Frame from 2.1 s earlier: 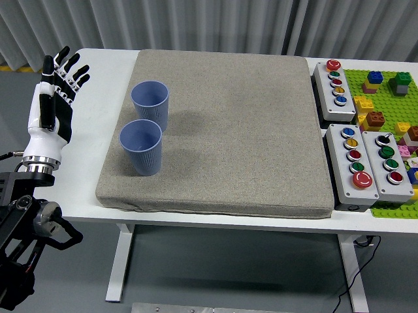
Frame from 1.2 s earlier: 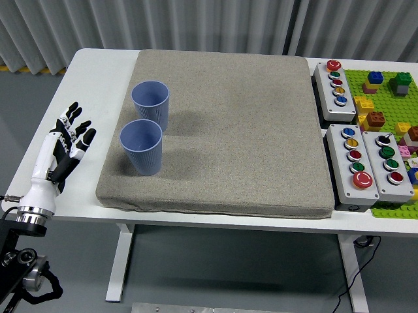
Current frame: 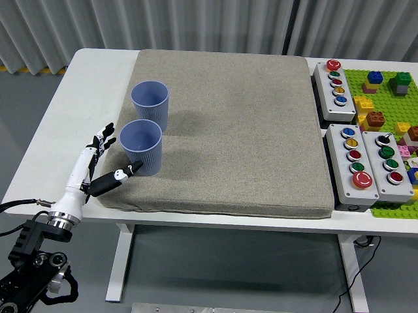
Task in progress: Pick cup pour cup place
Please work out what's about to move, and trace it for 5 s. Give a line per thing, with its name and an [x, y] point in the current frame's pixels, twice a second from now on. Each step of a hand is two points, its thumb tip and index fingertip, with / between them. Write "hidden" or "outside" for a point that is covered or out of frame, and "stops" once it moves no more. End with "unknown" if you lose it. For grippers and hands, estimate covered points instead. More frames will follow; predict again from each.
white and black robot hand: [141, 163]/[112, 124] [148, 163]/[120, 124] [153, 160]/[125, 122] [156, 160]/[129, 121] [161, 157]/[135, 117] [165, 157]/[139, 117] [167, 158]/[141, 117] [166, 157]/[139, 120] [166, 158]/[140, 128] [168, 160]/[142, 132] [163, 154]/[137, 127]

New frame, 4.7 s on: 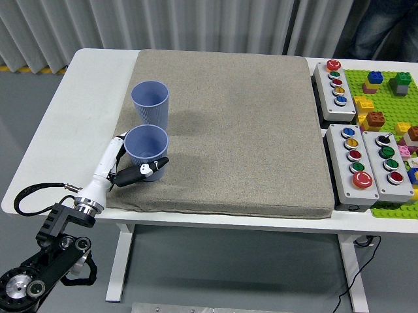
blue ribbed plastic cup: [147, 152] [139, 144] [128, 132] [107, 110] [89, 83] [101, 74] [111, 67] [115, 67] [119, 69] [121, 70] [122, 70]
white and black robot hand: [167, 159]/[142, 132] [160, 150]/[134, 123] [150, 139]/[122, 111] [130, 119]/[99, 87] [114, 96]/[82, 58] [124, 93]/[98, 51] [132, 90]/[112, 46] [135, 91]/[120, 46] [137, 94]/[126, 49] [137, 95]/[130, 50] [135, 95]/[133, 50]

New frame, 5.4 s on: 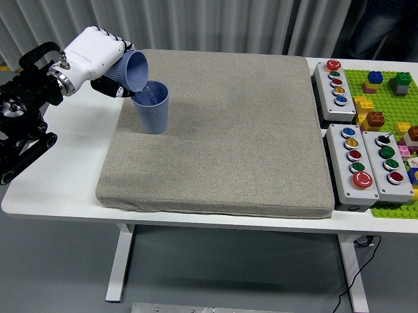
blue ribbed plastic cup: [123, 70] [127, 68] [132, 69] [131, 67] [119, 54] [92, 52] [78, 72] [96, 110] [117, 130] [132, 141] [137, 147]
white and black robot hand: [134, 94]/[135, 50] [135, 92]/[139, 48] [137, 93]/[144, 50] [137, 90]/[142, 46] [135, 80]/[127, 33] [115, 68]/[89, 28] [104, 77]/[66, 48] [121, 113]/[84, 88] [141, 133]/[107, 110] [155, 143]/[123, 121] [159, 149]/[129, 127]

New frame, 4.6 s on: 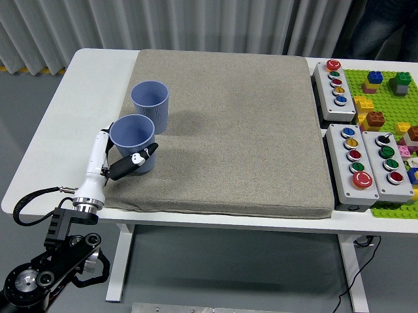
blue ribbed plastic cup: [134, 143] [138, 148] [144, 149] stops
white and black robot hand: [157, 145]/[125, 123] [160, 151]/[129, 128] [165, 153]/[137, 128] [165, 154]/[136, 125] [165, 155]/[138, 120] [159, 155]/[132, 116] [142, 157]/[112, 116] [89, 125]/[87, 104] [51, 103]/[69, 99] [58, 102]/[73, 99] [64, 102]/[78, 98]

